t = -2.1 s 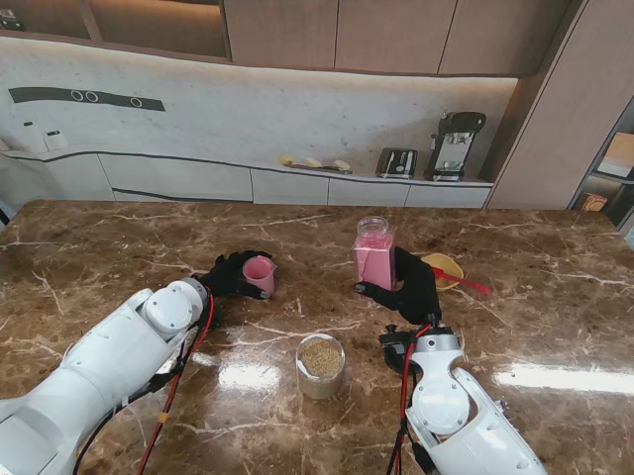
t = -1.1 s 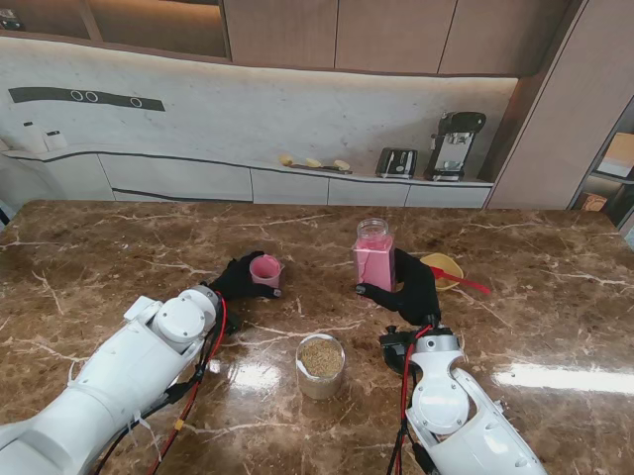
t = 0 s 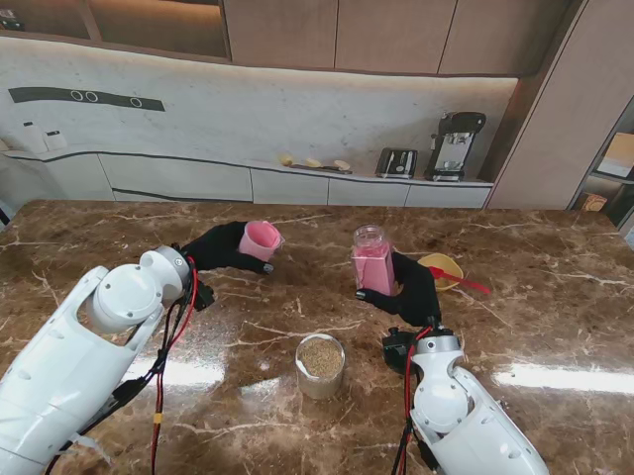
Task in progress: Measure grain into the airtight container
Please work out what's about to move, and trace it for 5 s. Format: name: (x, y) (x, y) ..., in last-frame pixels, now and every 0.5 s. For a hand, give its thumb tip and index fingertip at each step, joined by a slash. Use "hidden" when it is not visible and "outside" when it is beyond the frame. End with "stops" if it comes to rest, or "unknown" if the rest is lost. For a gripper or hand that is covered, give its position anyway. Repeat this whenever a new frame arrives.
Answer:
pink measuring cup: (260, 241) (271, 226) (290, 224) (302, 230) (306, 241) (305, 241) (306, 238) (312, 240) (317, 242) (320, 246) (321, 250)
clear square jar with pink lining: (373, 264) (365, 271) (358, 276) (355, 277) (354, 278) (353, 280) (350, 280) (350, 281) (350, 283) stops
left robot hand: (270, 269)/(250, 224) (279, 256)/(262, 206) (294, 258)/(284, 201) (303, 265)/(303, 206) (305, 277)/(314, 218) (301, 276)/(315, 216) (302, 273)/(319, 213) (301, 274)/(327, 215) (300, 272)/(333, 217) (300, 272)/(338, 221) (297, 273)/(340, 226)
right robot hand: (358, 294)/(387, 253) (351, 303)/(378, 258) (345, 308)/(372, 259) (342, 310)/(370, 259) (342, 310)/(369, 259) (340, 311)/(368, 260) (338, 313)/(365, 260) (337, 313)/(365, 261) (337, 313)/(365, 262) (338, 315)/(365, 264) (339, 318)/(366, 267)

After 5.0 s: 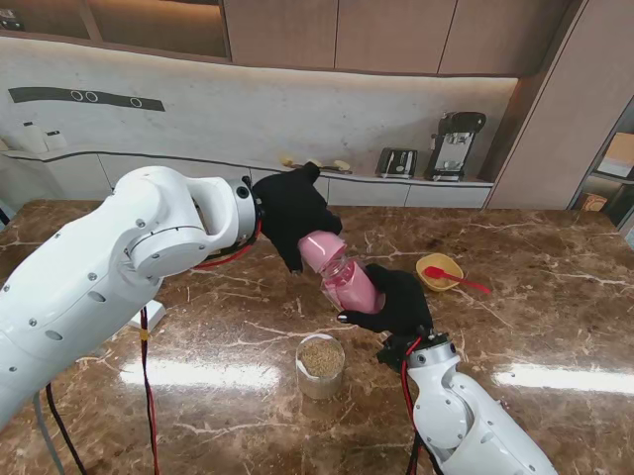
pink measuring cup: (321, 250) (323, 250) (326, 250) (328, 252) (330, 252) (332, 255) (332, 256) (329, 253) (321, 244) (320, 237) (334, 241)
left robot hand: (297, 273)/(340, 226) (299, 272)/(343, 225) (303, 271)/(345, 225) (303, 269)/(347, 227) (305, 269)/(349, 227) (305, 269)/(352, 229) (304, 269)/(352, 231) (303, 269)/(348, 228) (306, 271)/(338, 219) (317, 270)/(333, 212) (332, 273)/(347, 215)

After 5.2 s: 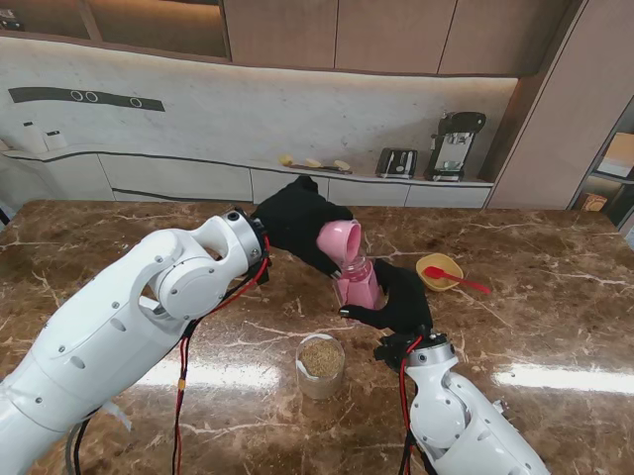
pink measuring cup: (339, 241) (340, 235) (323, 226) (289, 229) (272, 243) (271, 264) (271, 273) (269, 277) (267, 281) (262, 284) (254, 286)
clear square jar with pink lining: (358, 284) (359, 282) (360, 279) (366, 277) stops
left robot hand: (337, 274)/(352, 216) (345, 271)/(349, 209) (336, 261)/(325, 202) (308, 257)/(284, 211) (292, 266)/(265, 227) (290, 280)/(267, 245) (290, 286)/(268, 252) (286, 291)/(265, 256) (283, 296)/(262, 260) (275, 301)/(255, 264) (261, 308)/(244, 268)
right robot hand: (341, 312)/(373, 261) (339, 308)/(376, 258) (339, 302)/(378, 254) (345, 299)/(385, 252) stops

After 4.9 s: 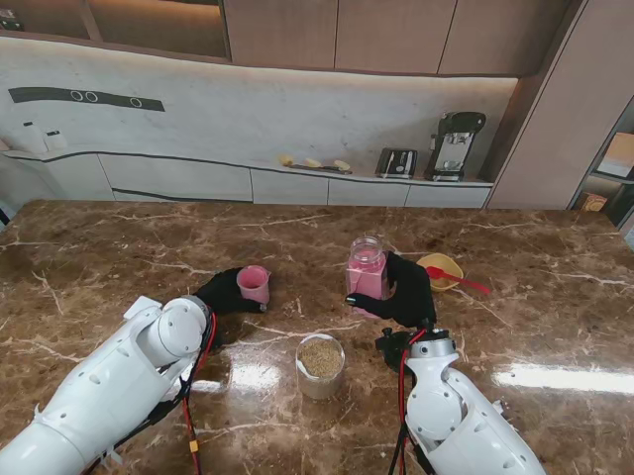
white square lid: (145, 314) hidden (145, 314) (145, 314) (145, 314) (145, 315) (143, 318) (143, 319) (144, 315) (140, 314) (158, 286)
left robot hand: (265, 308)/(245, 268) (239, 310)/(235, 265) (218, 304)/(223, 258) (162, 311)/(186, 269) (127, 322)/(163, 282) (125, 336)/(163, 294) (126, 341)/(160, 302) (135, 338)/(157, 299) (137, 334)/(157, 295) (133, 335)/(151, 295) (152, 308)/(168, 265)

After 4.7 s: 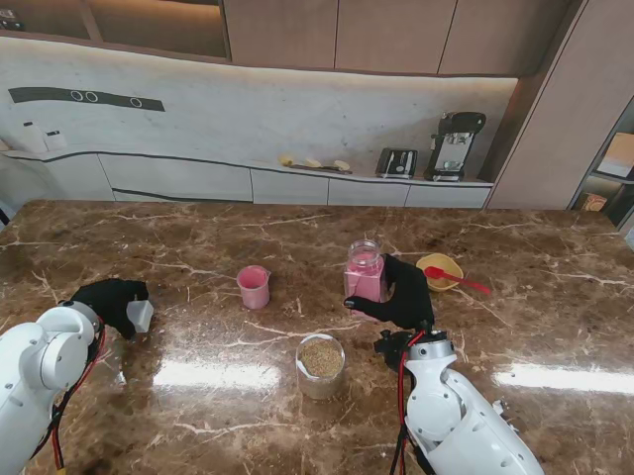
clear square jar with pink lining: (366, 279) (364, 280) (361, 281) (356, 282) (346, 286) (343, 287) (344, 287) (347, 287) (350, 286) (354, 284) (356, 283)
white square lid: (137, 315) (173, 265) (234, 239) (311, 230) (328, 244) (334, 251) (338, 255) (343, 257) (348, 257) (353, 254) (355, 250)
left robot hand: (130, 336)/(147, 295) (167, 288)/(184, 243) (227, 262)/(247, 217) (299, 254)/(325, 209) (319, 267)/(346, 223) (326, 272)/(354, 230) (329, 275)/(359, 234) (333, 277)/(364, 236) (336, 278)/(370, 238) (336, 274)/(378, 242) (338, 270)/(379, 236)
right robot hand: (346, 303)/(384, 255) (344, 304)/(383, 256) (342, 305)/(379, 256) (338, 306)/(374, 256) (329, 313)/(363, 260) (326, 314)/(360, 261) (328, 313)/(361, 261) (329, 312)/(364, 260) (332, 310)/(368, 260) (334, 307)/(373, 259) (336, 305)/(375, 257)

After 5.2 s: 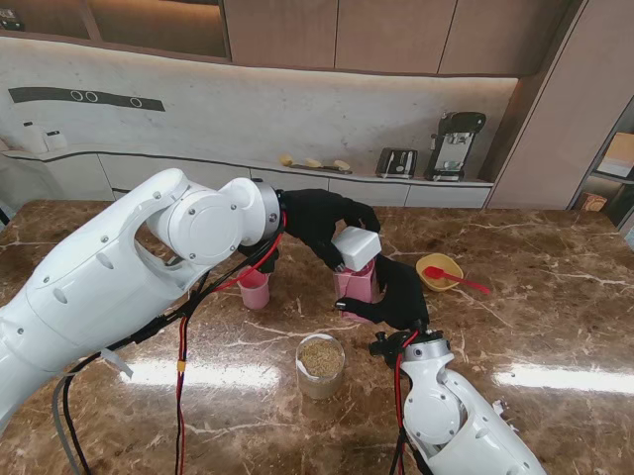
white square lid: (357, 248) (355, 252) (353, 254) (352, 255) (350, 256) stops
left robot hand: (340, 268)/(377, 231) (339, 272)/(378, 237) (337, 275)/(382, 239) (339, 272)/(380, 236) (347, 259)/(371, 224) (355, 246)/(361, 212) (353, 247)/(364, 215) (344, 257)/(375, 228) (336, 267)/(386, 240) (341, 260)/(371, 218) (360, 241)/(353, 199)

